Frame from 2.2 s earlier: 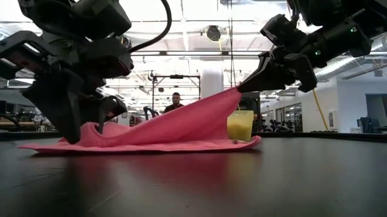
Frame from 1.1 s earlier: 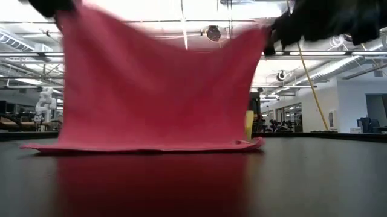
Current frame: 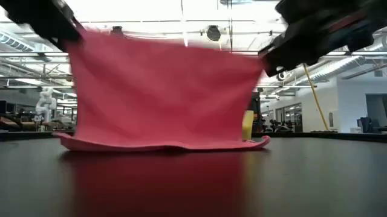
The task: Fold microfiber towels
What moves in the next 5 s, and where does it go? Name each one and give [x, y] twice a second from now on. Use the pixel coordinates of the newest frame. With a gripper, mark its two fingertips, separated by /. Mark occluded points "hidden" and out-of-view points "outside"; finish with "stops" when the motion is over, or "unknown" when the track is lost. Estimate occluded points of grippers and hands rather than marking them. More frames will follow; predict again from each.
pink microfiber towel: [163, 98] [169, 102] [169, 125] [165, 118] [160, 123] [159, 125] [161, 125] [162, 130] [155, 135] [156, 139] [158, 142]
left gripper: [78, 41]/[82, 38] [65, 40]/[70, 37] [96, 74]/[99, 72] [80, 86]/[84, 83] [45, 104]/[50, 101] [60, 105]/[65, 101] [84, 109]/[89, 107] [87, 107]/[92, 104] [62, 105]/[67, 101] [40, 124]/[47, 121] [16, 111]/[45, 112]
right gripper: [264, 63]/[261, 58] [280, 54]/[278, 51] [245, 78]/[243, 75] [261, 84]/[258, 80] [289, 96]/[286, 92] [270, 106]/[267, 102] [238, 96]/[235, 93] [246, 112]/[243, 109] [273, 121]/[269, 117] [290, 128]/[286, 124] [312, 115]/[294, 114]

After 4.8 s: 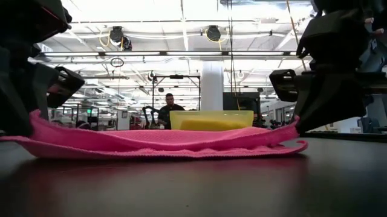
pink microfiber towel: [157, 142] [158, 142] [160, 145] [187, 145] [209, 146] [230, 147] [195, 147] [161, 148] [142, 148] [120, 150] [115, 151]
yellow plastic bin: [212, 125] [212, 125] [212, 125] [212, 125] [212, 125] [212, 125] [208, 125] [203, 125] stops
left gripper: [27, 135]/[34, 132] [0, 75]/[62, 83] [9, 143]/[42, 142] [70, 118]/[77, 116] [82, 116]/[88, 114] [94, 115]/[99, 112] [95, 110]/[99, 107] [96, 105]/[100, 103] [68, 132]/[76, 129] [70, 80]/[77, 77] [72, 113]/[78, 110]
right gripper: [301, 132]/[296, 128] [330, 90]/[291, 94] [299, 146]/[290, 143] [301, 99]/[296, 96] [295, 106]/[290, 103] [290, 113]/[285, 110] [257, 112]/[253, 109] [224, 112]/[220, 109] [250, 136]/[244, 133] [253, 89]/[249, 85] [215, 134]/[209, 131]

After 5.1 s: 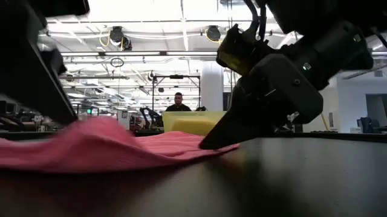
pink microfiber towel: [115, 151] [175, 154] [236, 157] [236, 157] [234, 159] [243, 136] [253, 92] [234, 104] [216, 120] [221, 119] [223, 116]
left gripper: [71, 125]/[77, 122] [76, 110]/[81, 106] [80, 94]/[85, 90] [164, 96]/[171, 86] [184, 123]/[193, 115] [175, 128]/[183, 123] [157, 142]/[163, 138] [138, 127]/[143, 123] [144, 118]/[149, 114] [145, 127]/[150, 122] [143, 142]/[149, 137]
right gripper: [206, 149]/[199, 146] [239, 146]/[231, 143] [272, 143]/[264, 140] [330, 54]/[295, 70] [297, 174]/[246, 148] [298, 127]/[285, 109] [328, 40]/[321, 33] [233, 44]/[228, 38] [201, 85]/[196, 80] [207, 83]/[202, 78] [210, 78]/[205, 72]

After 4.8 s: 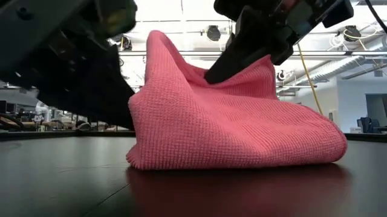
pink microfiber towel: [224, 118] [221, 113] [216, 128] [217, 137] [226, 132] [224, 131] [223, 138] stops
left gripper: [145, 132]/[151, 127] [139, 157]/[145, 151] [110, 153]/[117, 147] [122, 140]/[129, 135] [145, 132]/[152, 124] [134, 94]/[140, 85] [133, 71]/[139, 62] [159, 77]/[165, 64] [165, 93]/[173, 79] [136, 124]/[143, 113] [135, 147]/[143, 134]
right gripper: [210, 82]/[205, 77] [210, 71]/[205, 65] [200, 101]/[195, 96] [198, 120]/[193, 115] [209, 105]/[204, 100] [203, 102]/[199, 97] [205, 121]/[200, 117] [207, 124]/[202, 119] [204, 120]/[199, 116] stops

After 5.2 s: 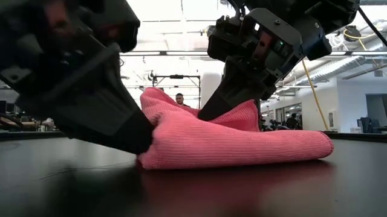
pink microfiber towel: [227, 138] [226, 128] [229, 115] [248, 97] [260, 99] [257, 100] [257, 105] [246, 123] [239, 135] [238, 139] [238, 141]
left gripper: [146, 153]/[155, 138] [147, 147]/[156, 134] [157, 142]/[166, 130] [190, 135]/[196, 126] [185, 119]/[191, 108] [207, 122]/[213, 108] [191, 152]/[197, 137] [146, 156]/[154, 145] [131, 156]/[138, 148] [147, 131]/[153, 124] [153, 108]/[160, 99]
right gripper: [203, 121]/[198, 116] [215, 97]/[209, 92] [230, 63]/[224, 58] [260, 2]/[254, 0] [279, 0]/[272, 0] [272, 3]/[266, 1] [255, 21]/[249, 15] [232, 65]/[226, 58] [214, 99]/[208, 93] [208, 115]/[202, 110] [209, 120]/[204, 115]

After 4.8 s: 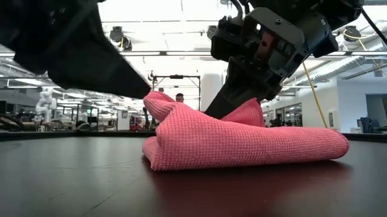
pink microfiber towel: [237, 140] [238, 142] [237, 143] [235, 143] [231, 142] [231, 148] [235, 149] [232, 148] [226, 151] [202, 149] [164, 142]
left gripper: [145, 99]/[151, 90] [164, 121]/[174, 112] [164, 124]/[172, 115] [160, 129]/[168, 120] [163, 104]/[172, 93] [161, 120]/[170, 109] [178, 110]/[186, 97] [196, 94]/[203, 79] [203, 103]/[211, 90] [192, 104]/[200, 94] [169, 100]/[177, 93]
right gripper: [208, 120]/[203, 115] [210, 121]/[205, 116] [211, 95]/[211, 81] [217, 100]/[216, 88] [225, 111]/[220, 106] [265, 129]/[256, 123] [289, 107]/[279, 100] [310, 75]/[289, 74] [347, 62]/[305, 73] [330, 78]/[288, 85] [276, 113]/[248, 105]

